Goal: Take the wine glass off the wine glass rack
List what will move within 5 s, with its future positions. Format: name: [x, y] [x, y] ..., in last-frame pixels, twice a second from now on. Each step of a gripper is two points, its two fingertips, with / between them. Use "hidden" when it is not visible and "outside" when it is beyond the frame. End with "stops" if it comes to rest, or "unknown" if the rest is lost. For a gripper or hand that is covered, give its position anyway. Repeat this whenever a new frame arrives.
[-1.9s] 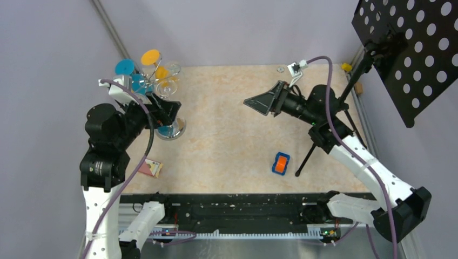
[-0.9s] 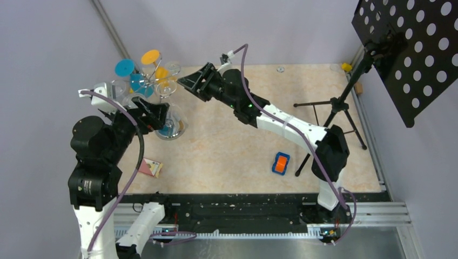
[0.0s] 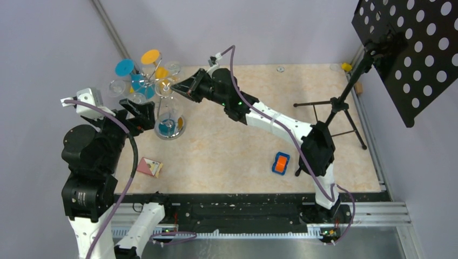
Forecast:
clear champagne flute: [168, 100] [168, 100] [166, 102] [163, 96] [169, 97] [189, 100] [213, 98] [226, 101] [228, 105] [224, 102] [217, 91]
robot's left gripper: [128, 108]/[152, 101] [128, 108]/[152, 101] [128, 108]/[152, 101] [125, 109]/[149, 101] [126, 110]/[151, 103] [142, 110]/[164, 107] [174, 105]/[190, 112] [219, 106]/[223, 127] [234, 104]/[235, 118] [234, 110]/[234, 110] [217, 75]/[217, 75]
robot's right gripper: [171, 89]/[172, 89] [173, 90]/[173, 90] [168, 91]/[168, 92] [161, 85]/[161, 85] [173, 83]/[173, 84] [189, 82]/[190, 82] [219, 88]/[219, 89] [240, 90]/[240, 90] [236, 99]/[236, 100] [233, 99]/[233, 101] [242, 102]/[247, 111]

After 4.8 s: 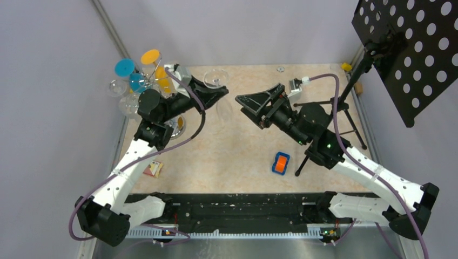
clear champagne flute: [221, 97] [210, 83] [210, 83] [216, 78] [236, 71] [262, 79] [264, 105] [269, 103] stops
robot's left gripper: [227, 88]/[227, 89] [197, 62]/[197, 61] [197, 62]/[197, 62] [201, 68]/[201, 65] [195, 86]/[206, 86] [179, 89]/[195, 92] [178, 92]/[195, 95] [178, 94]/[195, 97] [175, 96]/[193, 98] [164, 96]/[183, 97] [140, 105]/[158, 99]
robot's right gripper: [237, 97]/[242, 107] [244, 99]/[246, 104] [236, 98]/[235, 99] [228, 93]/[228, 94] [236, 74]/[238, 74] [250, 90]/[252, 89] [263, 112]/[265, 111] [266, 110]/[268, 109] [269, 102]/[274, 99] [266, 95]/[274, 91] [265, 88]/[269, 87]

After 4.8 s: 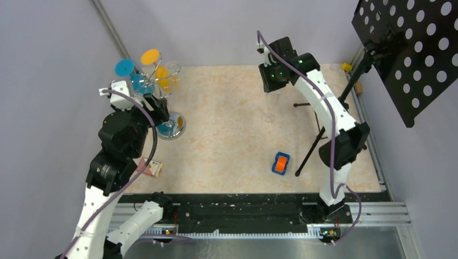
robot's left gripper: [147, 103]/[166, 99] [124, 95]/[143, 85] [105, 98]/[123, 86] [125, 102]/[134, 95] [129, 104]/[135, 100] [131, 105]/[134, 103] [126, 105]/[129, 100] [123, 102]/[127, 97] [125, 99]/[129, 94] [128, 100]/[132, 95] [134, 100]/[135, 96]
robot's right gripper: [265, 90]/[270, 88] [257, 91]/[263, 89] [255, 99]/[260, 97] [252, 100]/[257, 98] stops

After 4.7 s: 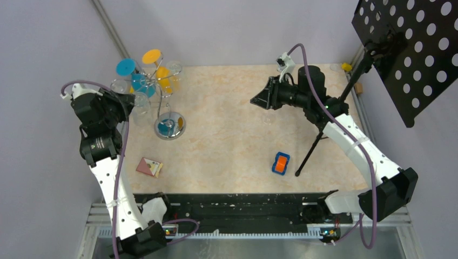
clear wide-bowled wine glass: [139, 107] [138, 108] [135, 109] [130, 109] [131, 105] [141, 101] [154, 103] [171, 105] [187, 99] [198, 97] [199, 101]
robot's left gripper: [131, 99]/[134, 95] [134, 99]/[135, 98] [133, 100]/[133, 100] [127, 100]/[127, 100] [128, 93]/[128, 93] [141, 91]/[141, 91] [147, 98]/[147, 98] [165, 98]/[165, 98] [175, 91]/[175, 91] [180, 91]/[180, 91] [176, 94]/[176, 94]
robot's right gripper: [251, 100]/[255, 99] [252, 100]/[256, 99] [252, 100]/[256, 99] [253, 100]/[256, 99] [254, 100]/[258, 98] [251, 103]/[256, 101] [247, 108]/[255, 104] [225, 118]/[230, 112] [227, 109]/[229, 109] [220, 105]/[217, 104] [211, 107]/[208, 106]

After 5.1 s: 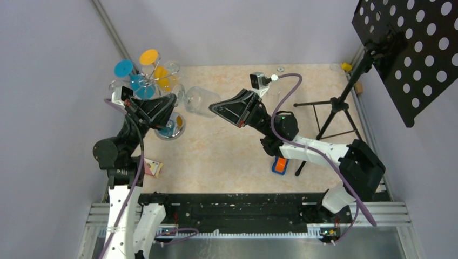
clear wide-bowled wine glass: [199, 101] [205, 92] [231, 89] [267, 117] [273, 127] [272, 130] stops
robot's left gripper: [175, 93]/[175, 93] [182, 94]/[172, 89] [177, 100]/[186, 108] [162, 108]/[181, 114] [161, 110]/[180, 115] [161, 110]/[181, 115] [162, 111]/[181, 116] [161, 106]/[180, 107] [161, 84]/[173, 76] [161, 65]/[167, 59] [163, 65]/[168, 60]
robot's right gripper: [210, 107]/[209, 106] [208, 97]/[208, 97] [228, 93]/[228, 93] [260, 120]/[261, 120] [270, 131]/[271, 131] [267, 136]/[268, 136] [264, 136]/[269, 134] [261, 123]/[269, 120] [252, 118]/[257, 116] [252, 120]/[254, 120] [252, 122]/[253, 121]

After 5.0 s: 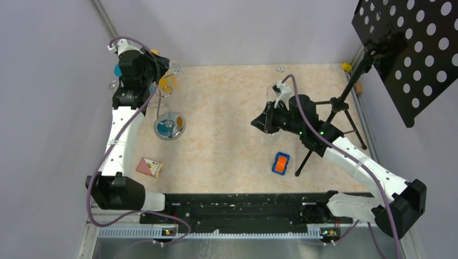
robot's left gripper: [163, 64]/[168, 60] [167, 67]/[171, 62] [167, 64]/[167, 63] [169, 64]/[170, 63] [170, 64]/[171, 63] [164, 68]/[164, 67] [157, 66]/[157, 65] [159, 58]/[159, 58] [163, 55]/[163, 54] [160, 58]/[160, 57] [163, 53]/[163, 52]

